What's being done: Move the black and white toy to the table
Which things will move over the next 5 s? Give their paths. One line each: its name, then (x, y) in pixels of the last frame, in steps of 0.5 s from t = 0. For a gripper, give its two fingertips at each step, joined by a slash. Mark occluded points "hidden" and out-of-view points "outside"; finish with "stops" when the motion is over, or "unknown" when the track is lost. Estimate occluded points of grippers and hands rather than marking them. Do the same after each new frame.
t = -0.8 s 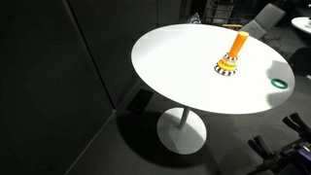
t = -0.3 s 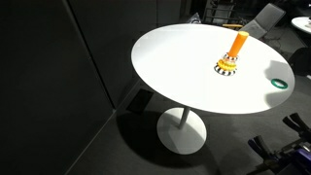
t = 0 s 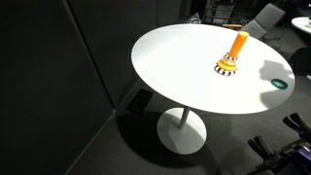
gripper: outside outside/(306, 18) outside/(293, 25) outside/(293, 25) (299, 27)/(281, 31) (274, 36)/(258, 39) (259, 45)/(245, 49) (250, 49)/(236, 54) (244, 51)/(230, 56) (240, 52)/(226, 57) (238, 53)/(225, 57)

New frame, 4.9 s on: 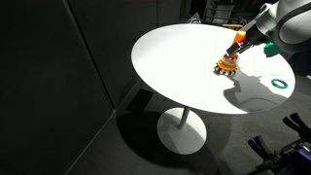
small black and white striped ring: (230, 56) (231, 52) (232, 48) (236, 36) (245, 22) (253, 26) (261, 36) (268, 46) (246, 76) (233, 87) (231, 87)
gripper: (238, 53)/(225, 57) (234, 53)/(225, 57) (234, 49)/(225, 52) (240, 36)/(230, 38) (248, 22)/(237, 22) (265, 18)/(253, 17) (277, 29)/(264, 29) (277, 46)/(264, 47) (283, 50)/(263, 52) (284, 53)/(265, 56) (287, 50)/(268, 54)

